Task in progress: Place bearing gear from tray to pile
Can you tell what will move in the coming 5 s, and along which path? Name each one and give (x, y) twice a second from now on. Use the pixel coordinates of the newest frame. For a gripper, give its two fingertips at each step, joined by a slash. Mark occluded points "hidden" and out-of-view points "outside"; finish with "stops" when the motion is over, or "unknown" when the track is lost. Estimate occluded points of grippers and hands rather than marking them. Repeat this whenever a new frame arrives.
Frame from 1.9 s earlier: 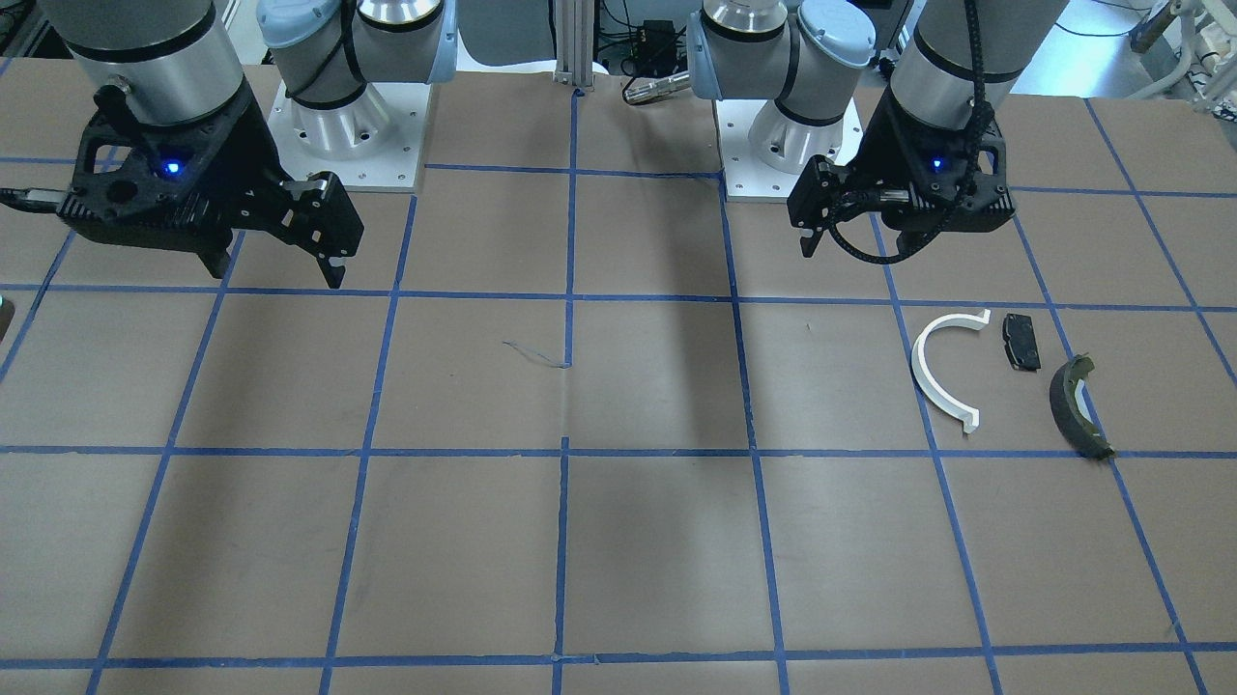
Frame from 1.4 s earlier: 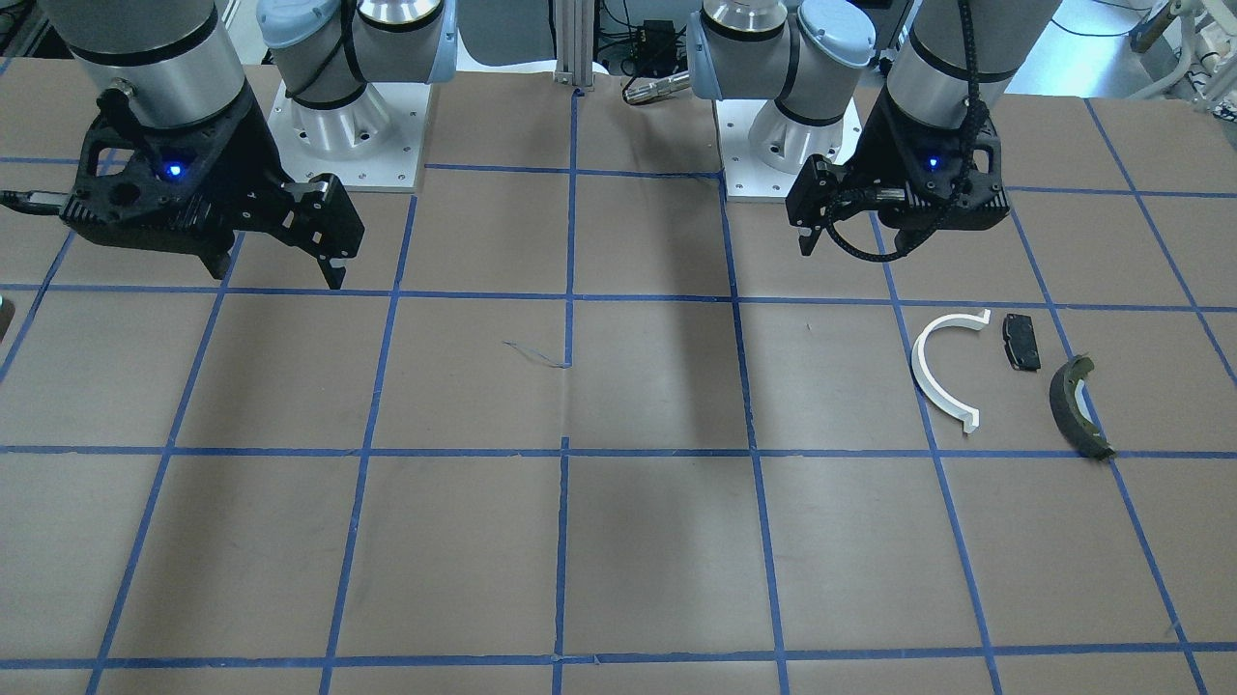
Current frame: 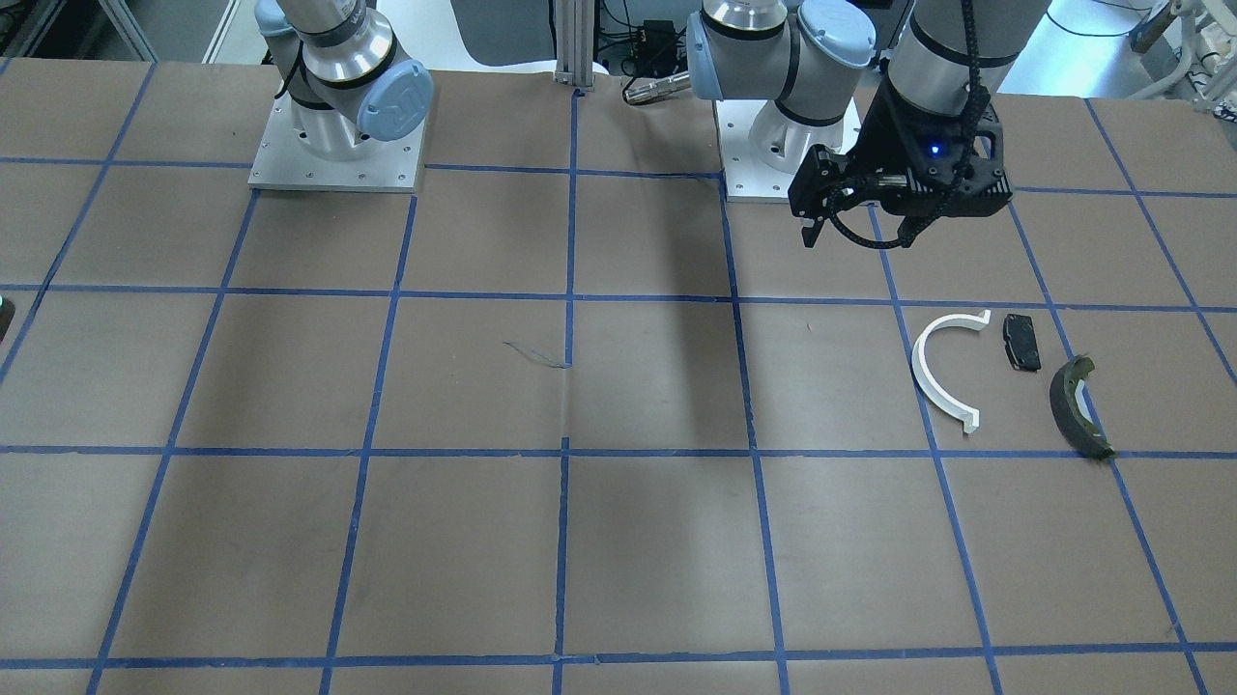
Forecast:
robot's right gripper: outside outside outside outside outside outside outside outside outside (194, 447)/(170, 460) (497, 431)/(477, 437)

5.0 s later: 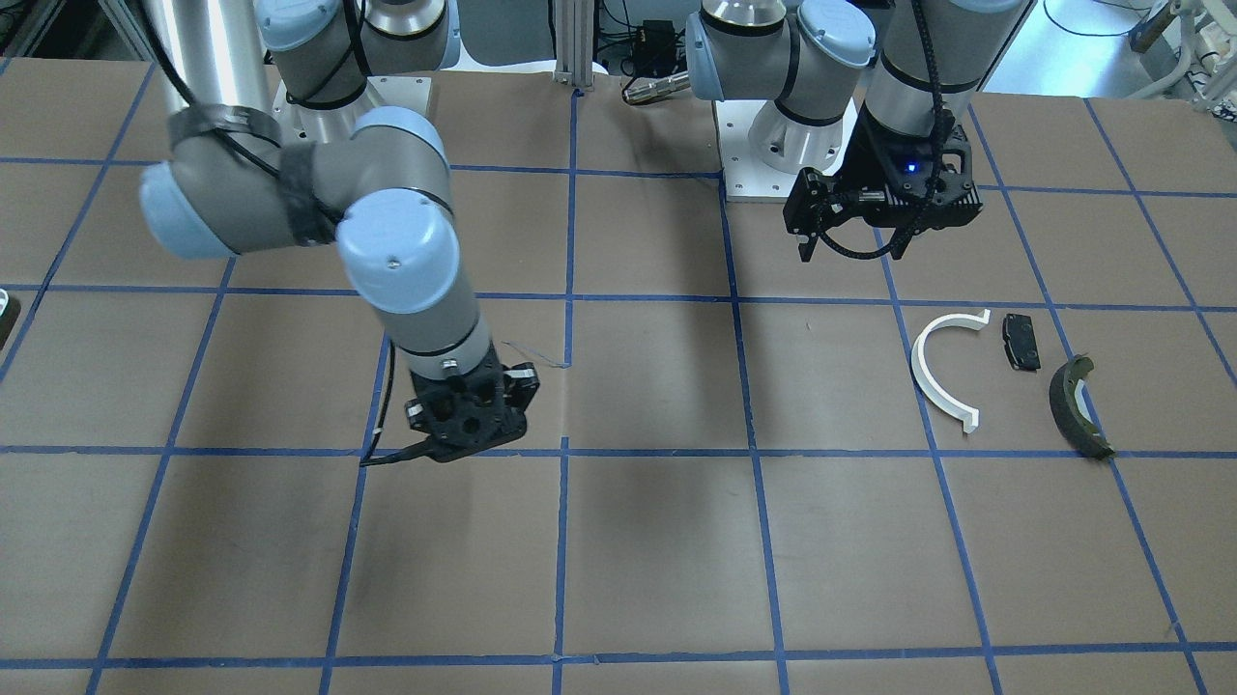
robot's left gripper: (887, 258)/(806, 259) (891, 250)/(808, 251) (887, 258)/(805, 259) (835, 296)/(755, 292) (733, 353)/(658, 341) (669, 398)/(600, 384) (637, 428)/(570, 414) (627, 438)/(568, 426) (620, 440)/(571, 430) (604, 439)/(587, 435) (643, 440)/(625, 436)
robot's right gripper: (495, 431)/(475, 437) (579, 416)/(559, 421) (590, 410)/(524, 426) (485, 365)/(397, 383) (317, 292)/(216, 314) (37, 280)/outside outside outside outside outside outside

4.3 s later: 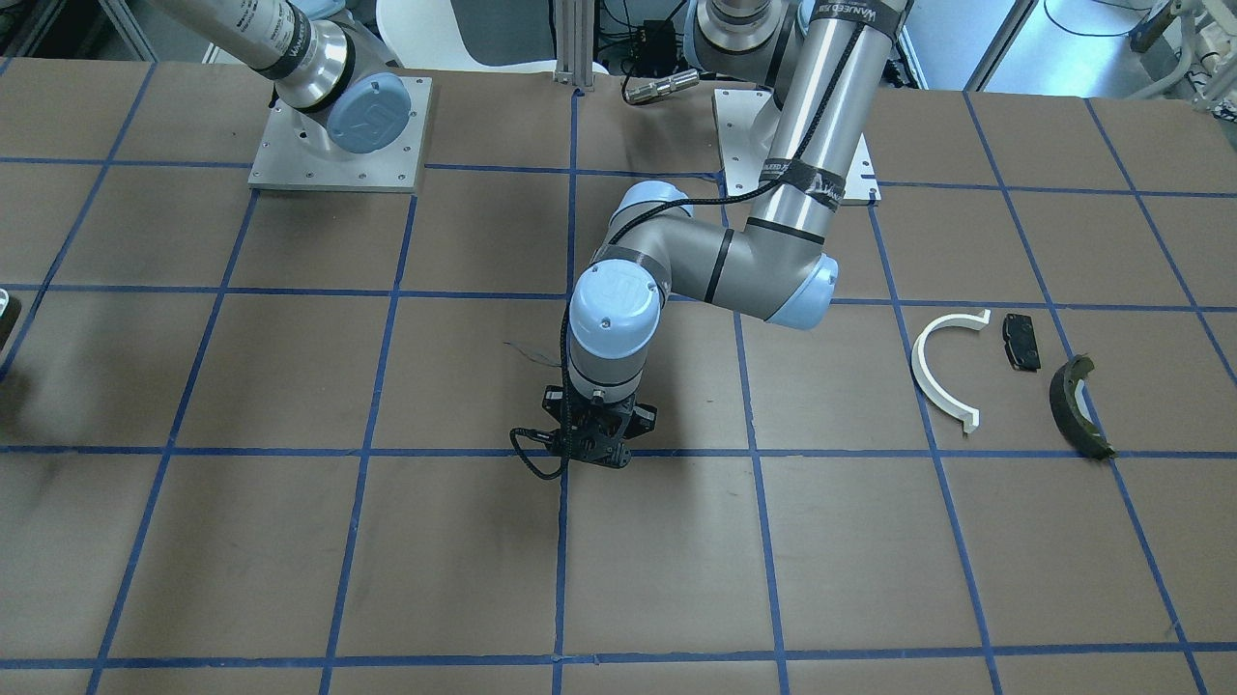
robot's left gripper: (610, 440)/(581, 433) (608, 439)/(591, 435) (756, 447)/(734, 444) (986, 449)/(963, 446) (1083, 420)/(1062, 417) (1052, 413)/(1034, 411) (1025, 406)/(1007, 403) (1020, 399)/(1003, 396) (1002, 390)/(986, 387) (1008, 391)/(980, 386) (1057, 396)/(993, 385)
robot's right gripper: outside outside outside outside outside outside outside outside (36, 353)/(18, 367) (258, 382)/(240, 394) (462, 406)/(444, 415)

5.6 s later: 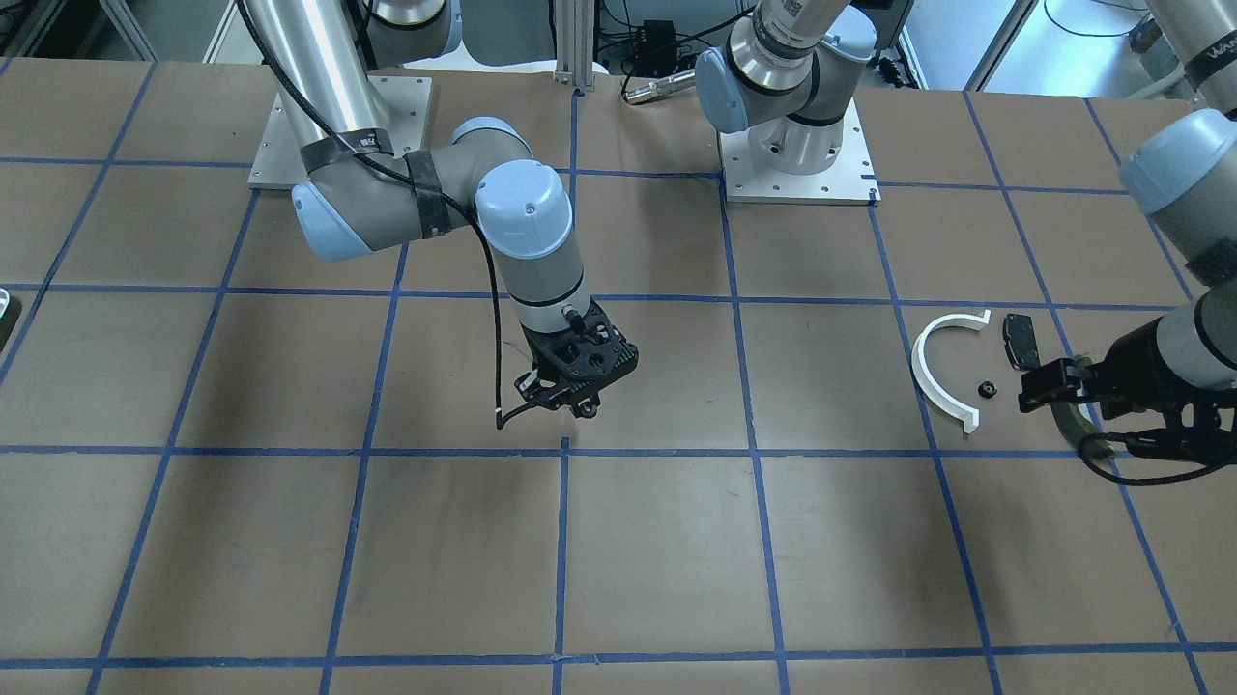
robot's left gripper: (1095, 412)/(1020, 405) (997, 421)/(915, 417) (885, 425)/(802, 419) (749, 437)/(670, 432) (672, 452)/(599, 449) (646, 443)/(578, 439) (639, 433)/(578, 429) (632, 432)/(587, 430) (631, 432)/(590, 430) (620, 437)/(606, 436) (704, 451)/(690, 450)
robot's right gripper: (591, 404)/(576, 413) (607, 398)/(575, 417) (545, 363)/(471, 394) (422, 293)/(325, 309) (360, 251)/(251, 262) (340, 239)/(231, 242) stops

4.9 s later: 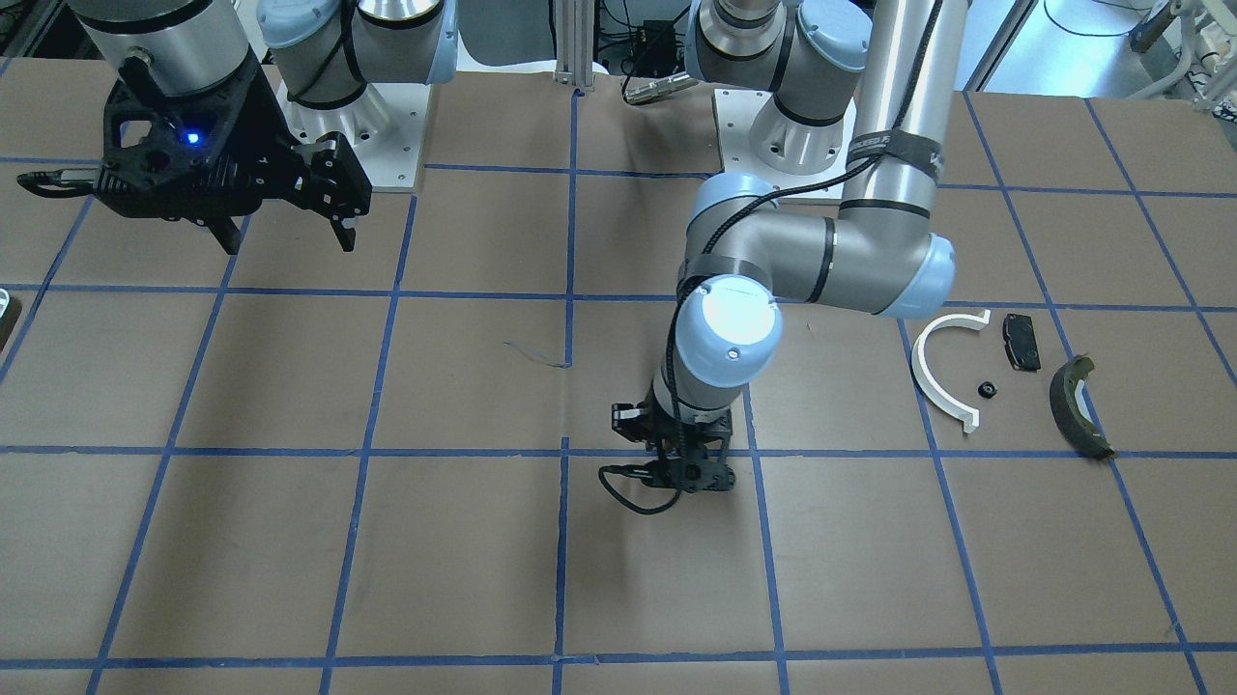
robot's left gripper: (664, 445)/(649, 444) (860, 460)/(844, 459) (1033, 438)/(1018, 435) (1111, 413)/(1097, 409) (1082, 411)/(1070, 407) (1040, 415)/(1028, 411) (1024, 406)/(1012, 403) (1025, 403)/(1014, 400) (1019, 401)/(1008, 398) (1017, 398)/(993, 391) (1044, 401)/(998, 389)

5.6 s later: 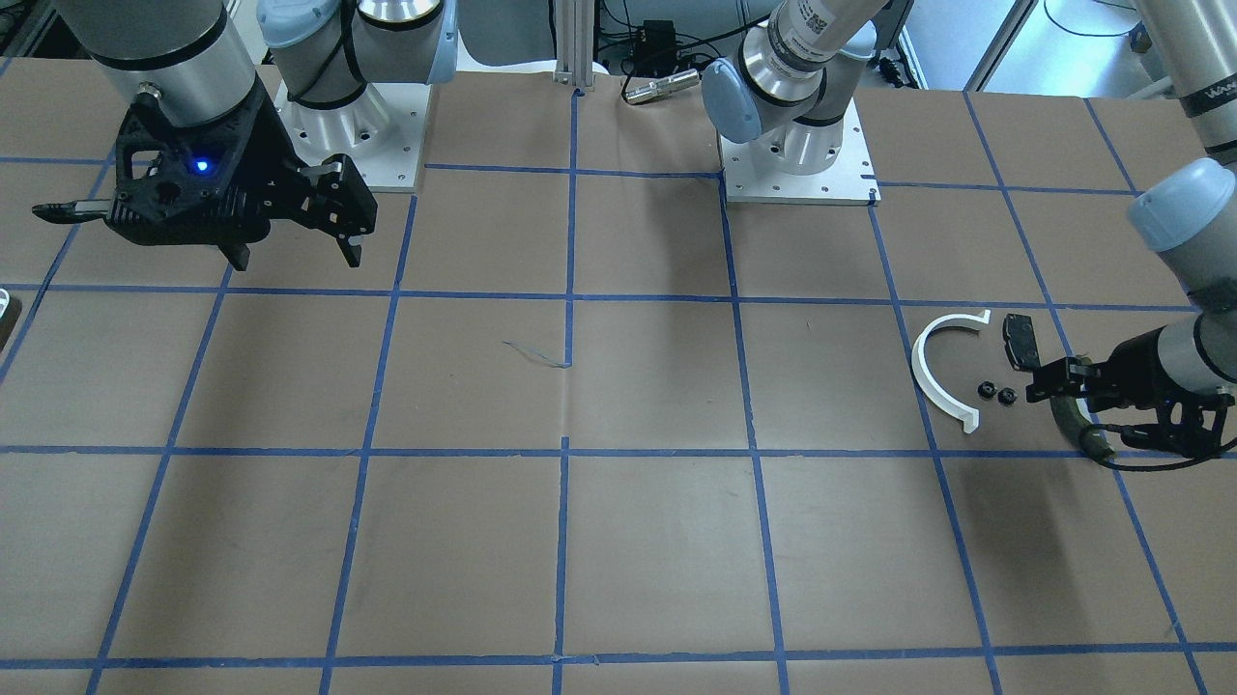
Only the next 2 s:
robot's left gripper: (1092, 405)/(1032, 397) (1080, 364)/(993, 360) (989, 284)/(893, 280) (904, 258)/(811, 254) (880, 245)/(788, 241)

